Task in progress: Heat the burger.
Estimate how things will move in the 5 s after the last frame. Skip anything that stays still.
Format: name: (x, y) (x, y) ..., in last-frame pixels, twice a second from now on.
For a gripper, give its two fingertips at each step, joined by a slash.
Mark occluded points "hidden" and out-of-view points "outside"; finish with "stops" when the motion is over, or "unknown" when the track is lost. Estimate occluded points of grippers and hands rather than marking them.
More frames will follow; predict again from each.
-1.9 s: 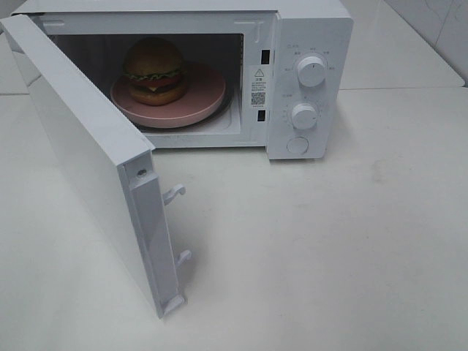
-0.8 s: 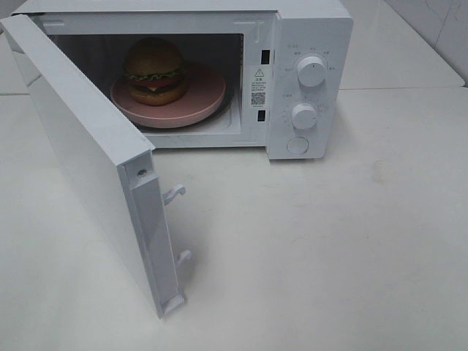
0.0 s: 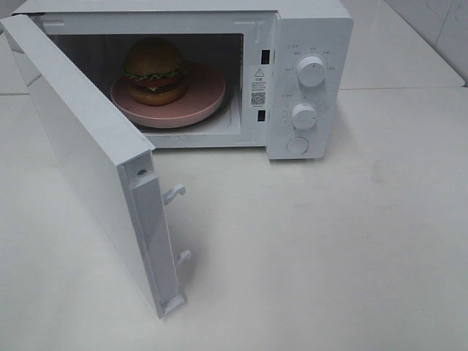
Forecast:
white microwave door: (91, 159) (91, 159) (91, 159) (91, 159) (91, 159) (106, 149) (137, 121) (149, 98) (150, 92) stops
left gripper: outside outside outside outside outside (44, 115)/(48, 118) (110, 112)/(115, 114) (154, 96)/(159, 98) (196, 81)/(201, 83) (219, 82)/(224, 84) (248, 120)/(254, 122)

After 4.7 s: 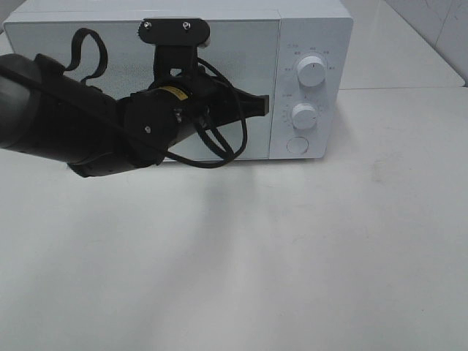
left gripper: (221, 86)/(226, 88) (266, 142)/(273, 144) (171, 173)/(177, 172) outside outside outside outside outside outside outside outside

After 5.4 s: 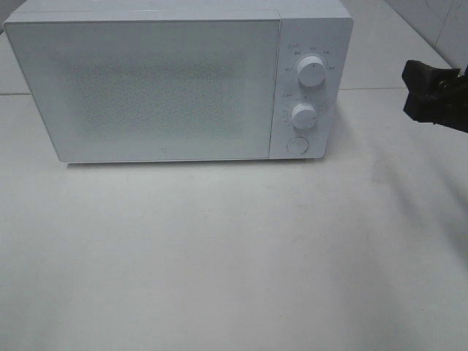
right gripper: (407, 71)/(414, 68) (358, 116)/(386, 119) (314, 129)/(354, 132) (288, 120)/(331, 121) (280, 113)/(324, 114) (279, 116)/(322, 118) (283, 116)/(322, 118) (286, 116)/(320, 118) (288, 115)/(317, 117) stops

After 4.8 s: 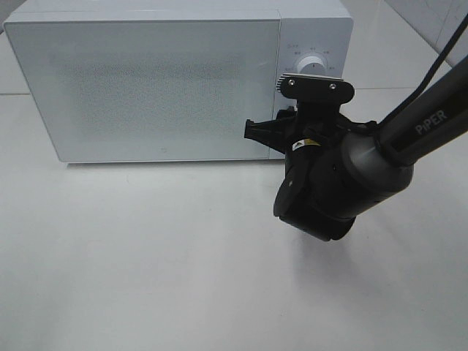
right gripper: (291, 114)/(315, 117) (292, 112)/(315, 119) (294, 108)/(313, 123) (298, 106)/(309, 125) (303, 105)/(305, 127) (305, 105)/(302, 127) (308, 105)/(299, 127) (309, 105)/(298, 127) (303, 101)/(298, 131) (301, 105)/(303, 141) (289, 124)/(297, 140)

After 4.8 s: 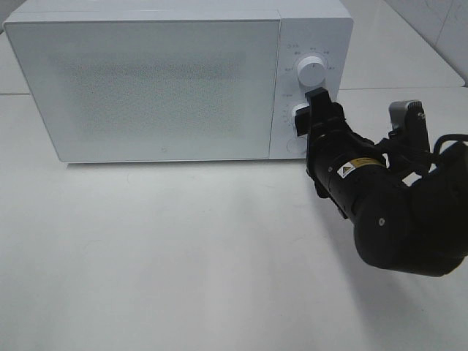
right gripper: (301, 113)/(305, 146) (279, 143)/(290, 145) (275, 225)/(279, 220) outside outside outside outside outside outside outside (407, 73)/(411, 64)

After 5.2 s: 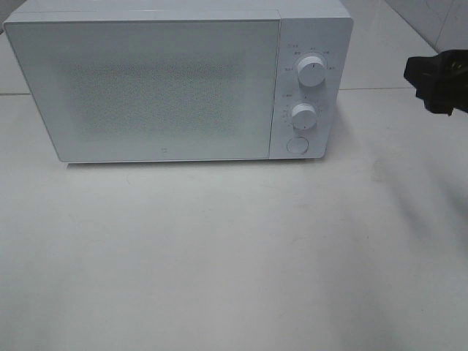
right gripper: (407, 73)/(411, 64) (403, 114)/(408, 106) (389, 147)/(394, 140) (359, 168)/(365, 162) (344, 185)/(348, 187) (334, 183)/(336, 190) (311, 178)/(312, 185) (298, 162)/(299, 169) (297, 146)/(297, 153) (297, 142)/(296, 149) (297, 142)/(296, 148)

